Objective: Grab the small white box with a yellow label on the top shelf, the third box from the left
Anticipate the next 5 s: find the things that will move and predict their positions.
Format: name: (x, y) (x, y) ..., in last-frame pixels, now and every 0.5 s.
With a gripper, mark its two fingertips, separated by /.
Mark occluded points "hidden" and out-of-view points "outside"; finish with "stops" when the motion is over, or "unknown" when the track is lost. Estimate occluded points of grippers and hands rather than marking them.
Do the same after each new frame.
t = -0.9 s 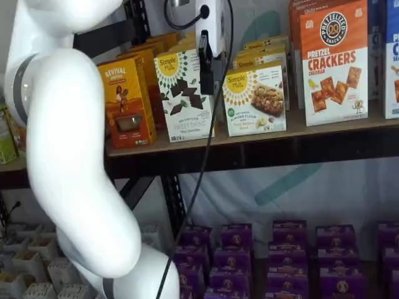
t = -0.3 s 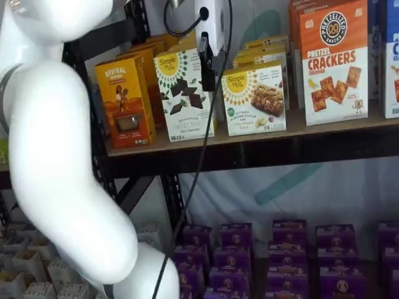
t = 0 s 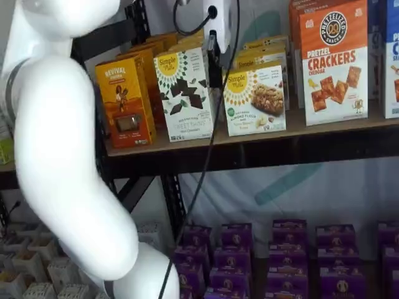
white and yellow almond flour bar box: (254, 99) (254, 99) (254, 99) (254, 99) (254, 99) (253, 99) (253, 99) (253, 100) (251, 100) (248, 102) (246, 103)
gripper: (217, 86)/(224, 65) (231, 84)/(237, 64) (235, 90)/(241, 71) (236, 93)/(242, 79) (237, 97)/(243, 81) (239, 98)/(243, 84) (239, 98)/(243, 87) (240, 98)/(243, 89) (241, 98)/(243, 90) (241, 97)/(243, 90) (235, 97)/(237, 90)

